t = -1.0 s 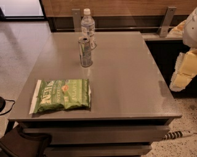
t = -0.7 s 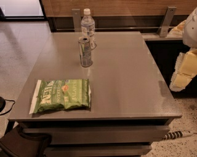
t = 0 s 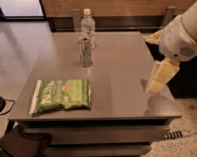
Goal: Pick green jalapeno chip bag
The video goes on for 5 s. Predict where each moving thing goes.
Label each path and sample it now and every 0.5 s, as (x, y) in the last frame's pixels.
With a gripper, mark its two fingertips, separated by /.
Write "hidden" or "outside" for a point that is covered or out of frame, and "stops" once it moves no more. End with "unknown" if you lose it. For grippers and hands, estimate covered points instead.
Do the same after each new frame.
green jalapeno chip bag: (61, 95) (61, 95) (61, 95) (61, 95) (61, 95) (61, 95) (61, 95) (58, 97) (55, 99) stops
robot gripper: (148, 93)/(146, 40) (124, 98)/(125, 49) (100, 102)/(104, 59) (87, 104)/(95, 61) (80, 105)/(90, 61) (73, 110)/(84, 65) (65, 115)/(75, 72) (62, 112)/(70, 78) (58, 109)/(65, 83) (58, 107)/(65, 84) (58, 105)/(65, 85)

